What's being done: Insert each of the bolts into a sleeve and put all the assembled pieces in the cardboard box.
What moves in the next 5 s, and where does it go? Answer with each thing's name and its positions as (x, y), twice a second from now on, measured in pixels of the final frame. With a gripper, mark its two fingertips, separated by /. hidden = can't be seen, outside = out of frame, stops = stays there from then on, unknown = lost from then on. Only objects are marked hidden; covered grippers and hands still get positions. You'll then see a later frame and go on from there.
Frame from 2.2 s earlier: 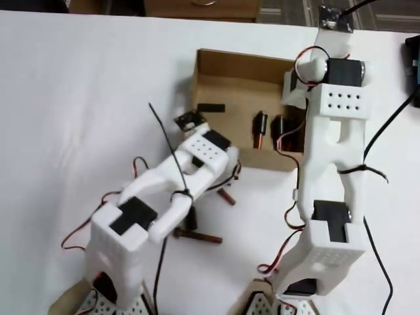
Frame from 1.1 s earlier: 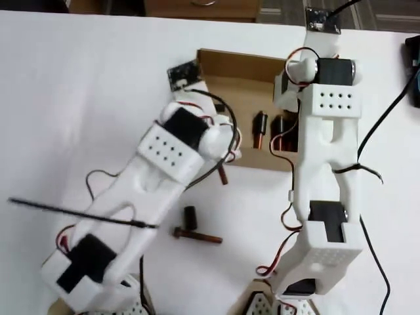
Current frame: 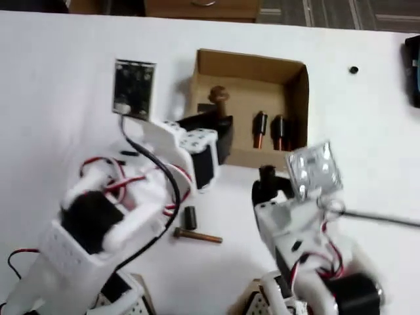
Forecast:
copper-coloured bolt: (224, 122) (243, 130) (248, 137) (247, 143) (247, 150) (246, 164) (246, 182) (251, 184) (256, 181) (262, 178) (270, 128)
black sleeve: (268, 180) (257, 182) (251, 183) (249, 184) (248, 184) (247, 185) (246, 186) (251, 184) (256, 181) (262, 178) (274, 140)
left gripper: (218, 112)/(230, 117) (237, 120)/(250, 125) (241, 128)/(254, 134) (240, 134)/(253, 139) (241, 141)/(253, 146) (239, 155)/(252, 160) (235, 167)/(254, 174) (206, 169)/(224, 176) (171, 170)/(185, 176) (137, 171)/(146, 175) (123, 179)/(130, 180)
right gripper: (258, 182)/(276, 179) (248, 184)/(265, 180) (243, 184)/(258, 180) (241, 185)/(256, 180) (240, 186)/(255, 180) (239, 186)/(254, 181) (239, 184)/(256, 179) (243, 181)/(260, 176) (247, 177)/(265, 174) (252, 173)/(271, 172) (260, 128)/(278, 126)

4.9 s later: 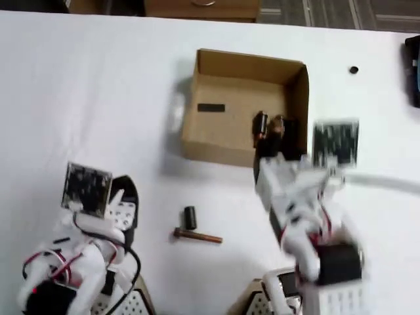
copper-coloured bolt: (274, 140) (255, 80) (247, 120) (246, 123) (246, 125) hidden hidden hidden (247, 125) stops
black sleeve: (274, 140) hidden (247, 117) (247, 119) (246, 119) hidden hidden hidden (247, 119) stops
left gripper: (122, 177)/(130, 179) (125, 184)/(133, 186) (116, 183)/(124, 184) (116, 183)/(124, 184) (116, 183)/(124, 184) (116, 183)/(124, 184) (114, 183)/(122, 184) (111, 183)/(119, 184) (108, 183)/(116, 184) stops
right gripper: (262, 140)/(282, 138) (249, 79)/(262, 77) (241, 117)/(254, 116) (239, 118)/(255, 117) (237, 113)/(256, 111) (233, 133)/(255, 125) (222, 164)/(244, 153) (206, 186)/(226, 178) (190, 209)/(209, 203) (183, 218)/(200, 214) (181, 218)/(198, 215)

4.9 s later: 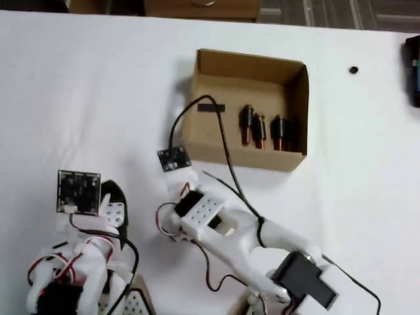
left gripper: (106, 182)/(114, 183) (106, 182)/(114, 183) (106, 182)/(114, 183) (161, 177)/(169, 178) (182, 176)/(191, 180) (179, 192)/(185, 204) (177, 202)/(177, 222) (181, 209)/(180, 230) (185, 215)/(182, 237) (190, 212)/(186, 234) (189, 220)/(185, 239)
right gripper: (180, 219)/(198, 215) (184, 217)/(197, 215) (190, 212)/(202, 210) (247, 138)/(261, 142) (299, 128)/(310, 137) (310, 131)/(322, 138) (318, 135)/(333, 138) (331, 138)/(345, 141) (343, 141)/(358, 145) stops

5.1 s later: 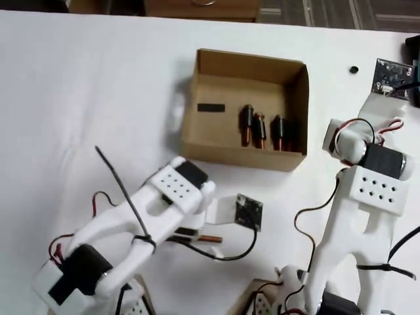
copper-coloured bolt: (198, 237) (198, 237) (198, 239) (185, 208) (175, 203) (176, 199) (176, 193) (172, 198) (169, 212) stops
left gripper: (189, 221)/(184, 240) (190, 230)/(186, 249) (189, 233)/(186, 247) (178, 201)/(173, 212) (167, 194)/(162, 205) (167, 190)/(163, 201) (166, 187)/(163, 199) (161, 193)/(159, 207) (156, 199)/(156, 212) (154, 179)/(164, 187) (150, 181)/(164, 182)

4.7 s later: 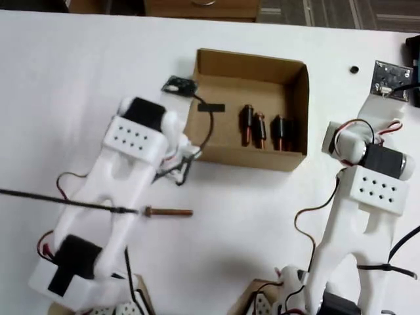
black sleeve: hidden hidden (333, 121) (326, 103) (328, 99) (328, 100) stops
copper-coloured bolt: (169, 212) (169, 212) (169, 212) (169, 212) (169, 212) (168, 217) (174, 217) (176, 215) (177, 213) (177, 214) (179, 207)
left gripper: (153, 175)/(166, 179) (148, 185)/(162, 183) (150, 197)/(165, 190) (141, 209)/(156, 198) (147, 218)/(160, 204) (145, 220)/(155, 206) (150, 219)/(158, 206) (156, 217)/(162, 205) (161, 214)/(166, 205) (161, 213)/(166, 205) (165, 204)/(170, 197)
right gripper: (345, 142)/(359, 146) (345, 141)/(360, 145) (330, 124)/(345, 127) (318, 100)/(334, 102) (319, 96)/(335, 99) (319, 97)/(335, 100) stops

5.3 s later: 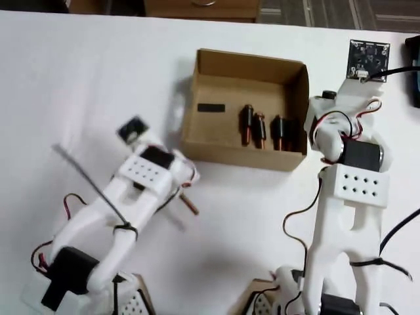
black sleeve: (328, 103) (319, 113) (294, 141) (266, 173) (238, 205) (230, 202) (225, 203) (227, 202) (229, 198) (245, 186) (282, 162)
copper-coloured bolt: (182, 196) (177, 153) (189, 147) (204, 151) (219, 154) (220, 158) (221, 161) (224, 170) (228, 185) (245, 185) (282, 161)
left gripper: (169, 190)/(176, 184) (169, 142)/(178, 139) (180, 134)/(191, 134) (194, 137)/(208, 139) (209, 139)/(225, 144) (210, 142)/(225, 147) (212, 146)/(227, 150) (214, 153)/(233, 159) (217, 166)/(246, 177) (210, 165)/(249, 181) (188, 146)/(237, 165)
right gripper: (319, 100)/(335, 102) (309, 110)/(327, 112) (284, 139)/(303, 138) (256, 172)/(274, 169) (228, 206)/(245, 199) (220, 201)/(237, 196) (216, 203)/(232, 196) (218, 202)/(234, 193) (220, 197)/(236, 189) (235, 183)/(253, 178) (270, 153)/(291, 156)

